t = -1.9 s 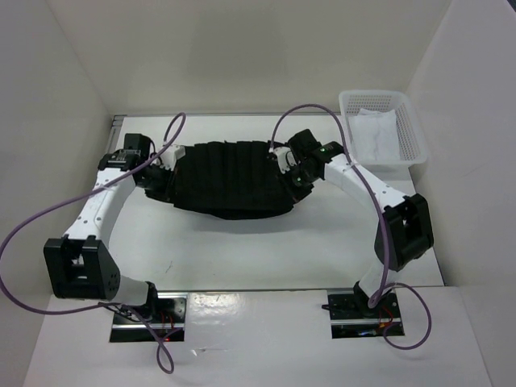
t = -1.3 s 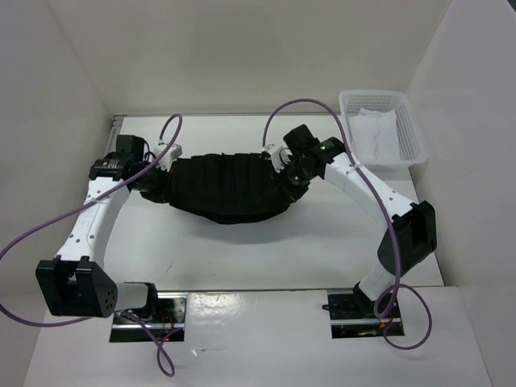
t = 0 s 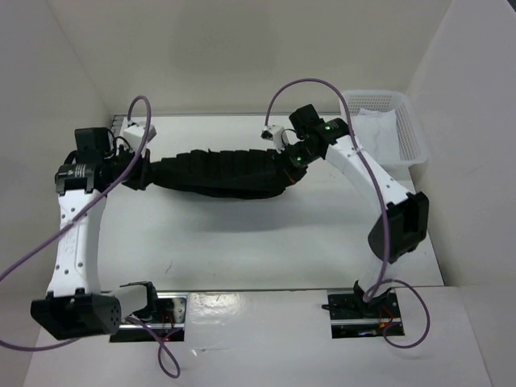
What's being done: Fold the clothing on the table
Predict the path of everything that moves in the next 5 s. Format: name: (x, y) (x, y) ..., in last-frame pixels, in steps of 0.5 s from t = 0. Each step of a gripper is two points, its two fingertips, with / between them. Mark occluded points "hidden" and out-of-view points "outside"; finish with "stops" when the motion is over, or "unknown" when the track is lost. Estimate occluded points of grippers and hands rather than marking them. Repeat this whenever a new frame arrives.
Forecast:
black pleated skirt: (224, 173) (224, 177) (223, 182) (223, 186) (223, 187) (223, 187) (223, 187) (223, 187) (221, 187) (216, 187) (216, 187)
robot's left gripper: (156, 177)/(156, 177) (155, 190)/(155, 190) (155, 191)/(158, 192) (129, 175)/(154, 174) (131, 172)/(157, 175) (142, 188)/(164, 191) (173, 187)/(190, 189) (184, 194)/(199, 196) (177, 193)/(195, 193) (167, 189)/(186, 189) (152, 187)/(175, 188)
robot's right gripper: (279, 187)/(279, 187) (278, 189)/(278, 189) (266, 173)/(266, 173) (277, 154)/(292, 152) (258, 184)/(274, 175) (262, 180)/(280, 171) (242, 181)/(257, 173) (238, 181)/(253, 173) (257, 176)/(274, 169) (270, 172)/(289, 166) (262, 163)/(280, 156)

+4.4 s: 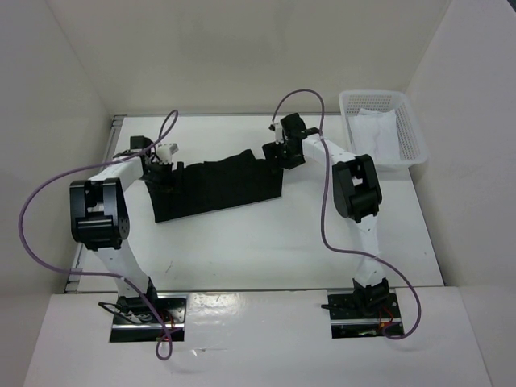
black pleated skirt: (216, 187) (216, 187) (216, 187) (216, 187) (216, 187) (216, 187) (216, 187) (222, 189) (229, 190) (236, 192) (239, 193)
robot's left gripper: (169, 193)/(188, 193) (154, 177)/(177, 179) (145, 191)/(167, 191) (144, 187)/(163, 187) (142, 183)/(161, 182) (149, 180)/(166, 181) (158, 179)/(171, 181) (169, 185)/(169, 185) (170, 193)/(170, 193) (187, 195)/(187, 195) (190, 197)/(190, 197)
robot's right gripper: (269, 174)/(288, 167) (265, 161)/(284, 155) (258, 168)/(276, 160) (257, 169)/(274, 162) (255, 170)/(272, 162) (256, 171)/(273, 164) (256, 171)/(273, 163) (256, 173)/(273, 165) (258, 189)/(276, 179) (287, 190)/(306, 185) (291, 193)/(309, 190)

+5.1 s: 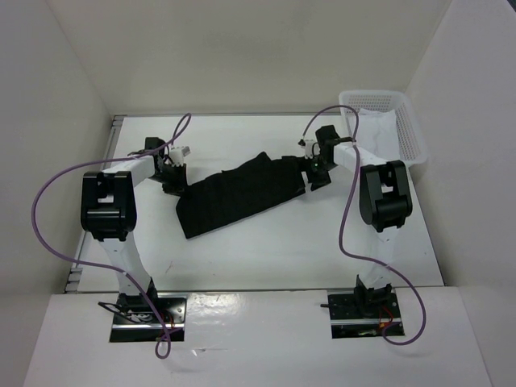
black pleated skirt: (239, 193) (239, 195) (240, 197) (240, 198) (244, 195) (237, 195) (223, 207) (218, 212) (213, 214) (211, 214) (207, 212)
robot's left gripper: (190, 197)/(190, 197) (190, 199)/(190, 199) (192, 202)/(193, 202) (193, 202)/(193, 202) (194, 202)/(195, 202) (195, 201)/(195, 201) (195, 201)/(195, 201) (195, 201)/(196, 201) (196, 201)/(196, 201) (196, 201)/(196, 201) (169, 195)/(181, 192)
robot's right gripper: (294, 192)/(311, 189) (292, 192)/(307, 190) (290, 194)/(301, 192) (296, 195)/(296, 195) (307, 184)/(307, 184) (286, 169)/(286, 169) (242, 184)/(242, 184) (219, 200)/(219, 200) (206, 216)/(206, 216) (187, 235)/(195, 218) (210, 198)/(223, 175)

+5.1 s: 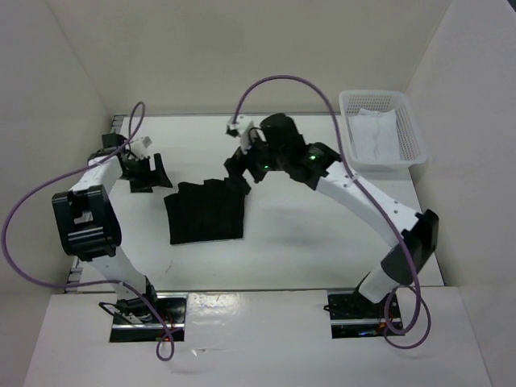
black pleated skirt: (206, 211) (206, 211) (206, 211) (206, 211) (205, 212) (205, 212) (212, 211) (221, 209) (230, 208) (251, 209) (257, 210)
robot's left gripper: (154, 190)/(173, 185) (171, 171)/(190, 174) (199, 206)/(212, 207) (180, 215)/(199, 216) (174, 192)/(194, 194) (127, 164)/(158, 168) (107, 192)/(140, 188) (111, 199)/(140, 193) stops
robot's right gripper: (226, 184)/(242, 161) (258, 190)/(276, 169) (264, 184)/(283, 164) (263, 184)/(282, 164) (263, 184)/(282, 164) (230, 195)/(247, 176) (192, 210)/(208, 189) (203, 222)/(217, 202) (233, 215)/(249, 197) (262, 209)/(280, 194) (250, 206)/(268, 188)

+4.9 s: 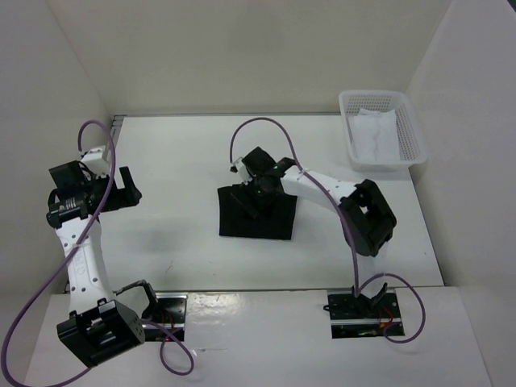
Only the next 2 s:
robot's right gripper: (251, 213)/(268, 196) (320, 152)/(351, 143) (371, 175)/(406, 178) (377, 175)/(412, 179) (376, 176)/(411, 179)

